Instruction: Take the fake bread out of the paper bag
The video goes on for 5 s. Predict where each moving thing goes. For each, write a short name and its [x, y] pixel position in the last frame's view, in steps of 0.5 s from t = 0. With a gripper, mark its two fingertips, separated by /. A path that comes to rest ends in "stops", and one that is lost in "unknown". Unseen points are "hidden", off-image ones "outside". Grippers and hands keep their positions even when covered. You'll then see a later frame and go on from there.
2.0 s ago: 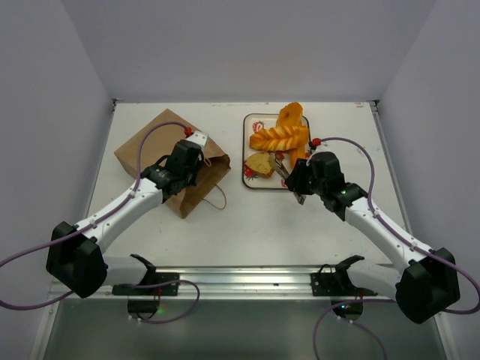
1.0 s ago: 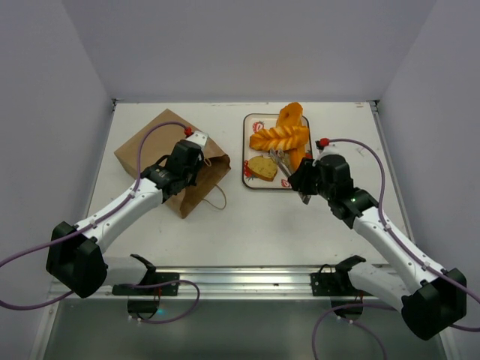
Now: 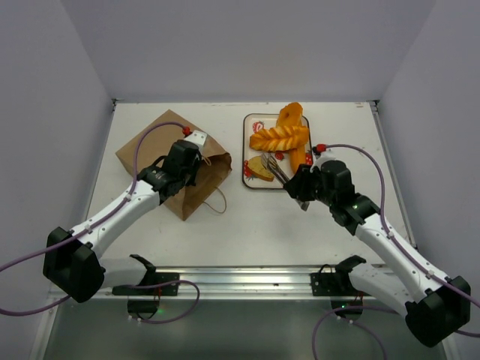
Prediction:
brown paper bag: [174, 164] [174, 164] [174, 164] [174, 164] [175, 165] [174, 166] [169, 170] [162, 175] [160, 177] [161, 174] [163, 173]
metal tongs: [284, 181] [268, 190] [251, 203] [239, 216] [229, 215] [215, 204] [199, 195] [185, 193] [181, 190] [179, 192] [173, 191]
robot's left gripper: [189, 172]/[189, 172] [189, 172]/[189, 172] [189, 172]/[189, 172] [190, 173]/[190, 173] [190, 173]/[190, 173] [190, 175]/[190, 175] [168, 171]/[168, 171] [159, 175]/[159, 175] [166, 181]/[166, 181] [172, 178]/[172, 178] [174, 173]/[174, 173]
robot's right gripper: [284, 185]/[292, 185] [270, 195]/[277, 194] [253, 207]/[260, 204] [241, 222]/[248, 218] [232, 222]/[239, 219] [218, 208]/[224, 205] [202, 202]/[208, 200] [185, 197]/[192, 195] [186, 195]/[193, 196] [187, 198]/[192, 200] [180, 195]/[185, 198]

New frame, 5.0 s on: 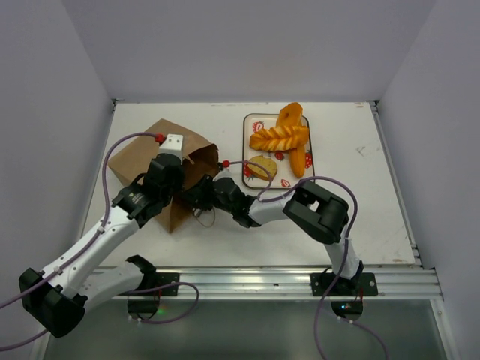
brown paper bag: [163, 173] [164, 175] [164, 178] [166, 178] [168, 178] [170, 179] [162, 173] [156, 169] stops
metal tongs: [173, 191] [171, 192] [169, 192] [168, 192] [167, 191] [173, 192] [192, 196] [210, 199] [226, 200] [249, 196] [278, 189]
long smooth orange loaf: hidden hidden hidden hidden hidden hidden hidden hidden [205, 179] [222, 171] [258, 161]
robot's left gripper: [174, 172]/[174, 172] [174, 174]/[174, 174] [176, 179]/[176, 179] [181, 181]/[181, 181] [185, 184]/[185, 184] [181, 185]/[181, 185] [174, 181]/[174, 181] [173, 174]/[173, 174] [173, 170]/[173, 170] stops
robot's right gripper: [180, 195]/[184, 198] [178, 195]/[182, 199] [177, 195]/[183, 201] [177, 195]/[184, 201] [179, 194]/[183, 198] [185, 195]/[189, 199] [198, 199]/[202, 202] [208, 200]/[212, 203] [224, 202]/[229, 204] [251, 199]/[256, 201] [284, 188]/[290, 191]

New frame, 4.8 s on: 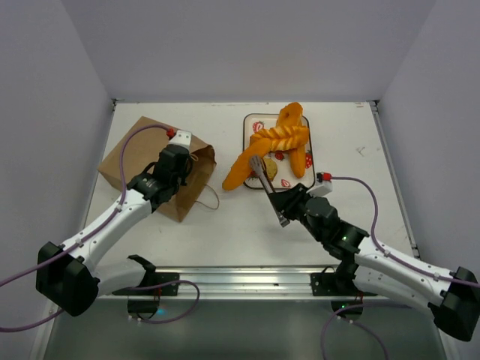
brown paper bag: [157, 167] [159, 168] [162, 168] [164, 169] [167, 169] [172, 171] [173, 173] stops
metal tongs: [269, 191] [292, 185] [297, 184] [301, 182] [306, 181] [291, 183] [271, 185] [263, 187] [258, 184] stops
long smooth orange loaf: [246, 164] [278, 157] [280, 157] [282, 158] stops
robot's left gripper: [175, 171]/[175, 171] [176, 171]/[176, 171] [177, 172]/[177, 172] [178, 172]/[178, 172] [183, 173]/[183, 173] [185, 177]/[185, 177] [183, 180]/[183, 180] [183, 181]/[183, 181] [181, 181]/[181, 181] stops
robot's right gripper: [271, 194]/[276, 197] [293, 189]/[299, 192] [297, 185]/[303, 188] [296, 182]/[306, 188] [304, 185]/[313, 190] [289, 188]/[300, 189] [271, 190]/[280, 187] [265, 196]/[275, 189] [257, 195]/[266, 187] [257, 188]/[267, 181] [257, 188]/[267, 181]

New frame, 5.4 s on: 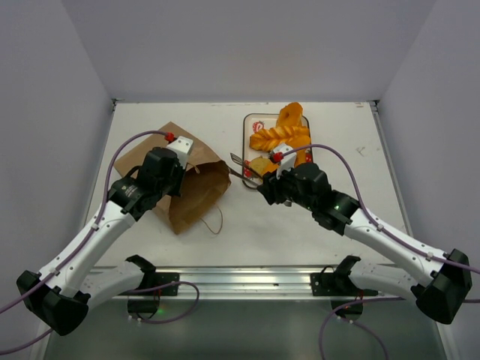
brown paper bag: [173, 176] [173, 176] [173, 176] [173, 176] [172, 176] [175, 168] [169, 169] [169, 165] [163, 162] [160, 161] [158, 159]
metal tongs: [257, 181] [258, 179] [256, 180] [251, 183] [248, 186] [250, 188] [241, 197] [239, 194] [232, 185] [228, 182] [228, 181]
robot's left gripper: [178, 180]/[178, 180] [178, 180]/[178, 180] [178, 180]/[178, 180] [179, 180]/[179, 180] [180, 181]/[180, 181] [168, 177]/[179, 181] [159, 175]/[174, 179] [157, 173]/[172, 178] [158, 170]/[176, 174] [159, 168]/[179, 172] [160, 166]/[179, 170]
robot's right gripper: [258, 187]/[268, 180] [260, 187]/[270, 179] [256, 188]/[266, 180] [252, 187]/[258, 182] [250, 189]/[255, 186] [250, 191]/[255, 188] [242, 200]/[247, 197] [240, 198]/[244, 195] [232, 188]/[237, 185] [227, 185]/[232, 182] [225, 185]/[233, 180]

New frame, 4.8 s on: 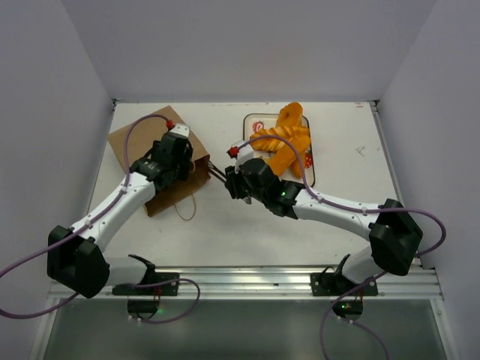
metal tongs: [227, 181] [232, 182] [238, 190] [242, 201] [242, 206] [242, 212] [242, 215] [240, 216] stops
robot's left gripper: [160, 166]/[180, 170] [158, 167]/[177, 170] [154, 168]/[175, 170] [152, 164]/[181, 166] [155, 170]/[183, 172] [156, 171]/[184, 173] [155, 170]/[183, 173] [155, 172]/[183, 174] [154, 171]/[182, 174] [155, 171]/[183, 173] [165, 181]/[189, 182]
robot's right gripper: [226, 184]/[233, 180] [227, 185]/[236, 180] [239, 196]/[248, 191] [243, 207]/[252, 202] [243, 209]/[251, 204] [243, 218]/[251, 213] [243, 225]/[251, 219] [239, 224]/[249, 218] [233, 225]/[251, 212] [237, 212]/[260, 199] [280, 193]/[308, 186]

